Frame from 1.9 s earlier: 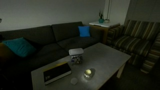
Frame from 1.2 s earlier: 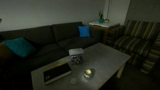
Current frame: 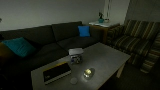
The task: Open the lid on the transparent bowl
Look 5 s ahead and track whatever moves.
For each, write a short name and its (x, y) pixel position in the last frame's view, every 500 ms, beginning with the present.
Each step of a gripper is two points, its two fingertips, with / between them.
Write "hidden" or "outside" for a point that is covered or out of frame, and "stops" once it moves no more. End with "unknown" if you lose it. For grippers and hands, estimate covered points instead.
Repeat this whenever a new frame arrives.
gripper: outside outside outside outside outside (53, 10)/(41, 10) (56, 10)/(45, 10) (66, 22)/(57, 21) (73, 31)/(65, 29) (73, 29)/(66, 27) (74, 36)/(66, 35)

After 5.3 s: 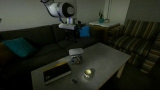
gripper: (77, 42)/(69, 41) (78, 47)/(71, 46) (76, 50)/(73, 49) (76, 50)/(76, 50) (77, 50)/(77, 50) (76, 51)/(76, 51) (76, 51)/(76, 51) (76, 51)/(76, 51) (76, 51)/(76, 51) (78, 50)/(75, 49) (79, 50)/(74, 48)

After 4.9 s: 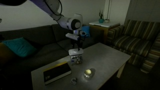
white container lid: (76, 52) (76, 52) (76, 52) (76, 52) (76, 52) (76, 52) (76, 51) (78, 47) (80, 48) (80, 57) (78, 65)
gripper: (79, 50)/(74, 48) (79, 51)/(73, 49) (79, 53)/(73, 50) (79, 52)/(73, 50) (79, 52)/(74, 50) (78, 52)/(75, 50) (78, 51)/(75, 50) (80, 47)/(76, 45) (82, 47)/(78, 46) (83, 56)/(78, 55) (81, 63)/(76, 62)

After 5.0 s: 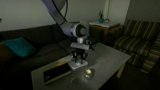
white container lid: (78, 65) (80, 63) (81, 61) (81, 63) (80, 62) (81, 63) (80, 64) (79, 64) (79, 65) (80, 65) (81, 66)
gripper: (81, 63)/(76, 62) (80, 61)/(76, 60) (83, 59)/(79, 58) (83, 61)/(79, 60) (83, 61)/(79, 60) (84, 61)/(79, 61) (83, 62)/(78, 62) (81, 63)/(77, 62) (82, 62)/(77, 61) (82, 61)/(77, 61) (84, 63)/(79, 62)

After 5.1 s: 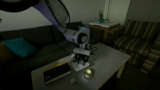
white container lid: (81, 66) (78, 68) (77, 68) (77, 68) (80, 64) (79, 65) (78, 66) (77, 67) stops
gripper: (84, 65)/(79, 64) (80, 68)/(75, 66) (80, 68)/(75, 66) (80, 67)/(76, 65) (83, 63)/(78, 61) (81, 64)/(77, 62) (80, 65)/(76, 63) (79, 67)/(75, 65) (78, 68)/(75, 65) (79, 68)/(74, 64) (82, 67)/(76, 62)

